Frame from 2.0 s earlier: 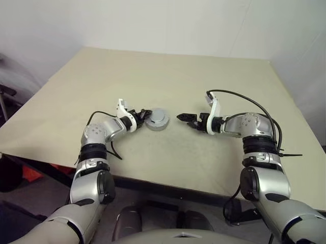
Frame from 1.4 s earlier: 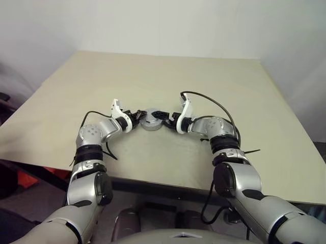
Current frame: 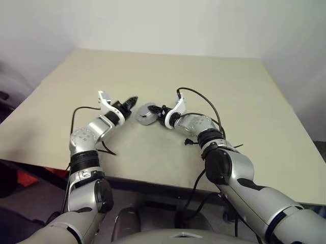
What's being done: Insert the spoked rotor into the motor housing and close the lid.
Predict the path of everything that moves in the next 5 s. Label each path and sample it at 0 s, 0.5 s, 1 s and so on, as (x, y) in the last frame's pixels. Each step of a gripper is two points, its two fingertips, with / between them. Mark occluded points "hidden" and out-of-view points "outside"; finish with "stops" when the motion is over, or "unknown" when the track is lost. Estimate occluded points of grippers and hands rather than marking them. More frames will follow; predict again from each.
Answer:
round grey motor housing with lid: (148, 114) (159, 105) (152, 88) (147, 89) (148, 90) (148, 90) (147, 90) (147, 90) (148, 89) (140, 92) (125, 98)
left gripper: (138, 97)/(136, 101) (112, 88)/(112, 95) (119, 98)/(119, 104) (130, 89)/(135, 102) (134, 83)/(140, 100) (148, 81)/(150, 97) (152, 81)/(154, 95) (143, 80)/(147, 95) (147, 81)/(149, 94) (139, 85)/(141, 96) (124, 92)/(125, 102)
right gripper: (148, 107)/(152, 116) (159, 98)/(161, 107) (156, 81)/(155, 93) (150, 81)/(151, 94) (151, 82)/(152, 95) (151, 81)/(151, 94) (150, 81)/(151, 94) (149, 81)/(151, 94) (150, 80)/(152, 94) (154, 80)/(157, 94) (159, 80)/(165, 94)

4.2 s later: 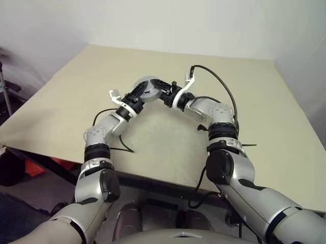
round grey motor housing with lid: (149, 89) (134, 95) (118, 102) (104, 112) (99, 121) (99, 127) (103, 117) (103, 114) (105, 116) (108, 116) (110, 115)
left gripper: (148, 81)/(150, 93) (133, 88)/(134, 98) (117, 96)/(119, 105) (103, 105)/(106, 114) (98, 113)/(102, 123) (98, 119)/(101, 129) (102, 109)/(105, 119) (100, 105)/(105, 117) (103, 114)/(107, 128) (127, 114)/(124, 122) (145, 118)/(134, 117)
right gripper: (150, 80)/(152, 94) (156, 80)/(160, 94) (161, 80)/(167, 94) (163, 81)/(169, 95) (161, 83)/(168, 97) (160, 85)/(166, 99) (159, 85)/(165, 99) (158, 86)/(165, 99) (158, 87)/(165, 100) (172, 104)/(181, 106) (188, 124)/(197, 113)

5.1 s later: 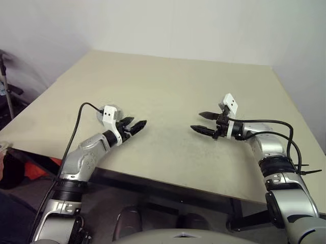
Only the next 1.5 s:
left gripper: (147, 120)/(134, 117) (144, 113)/(129, 110) (147, 119)/(133, 115) (149, 122)/(136, 118)

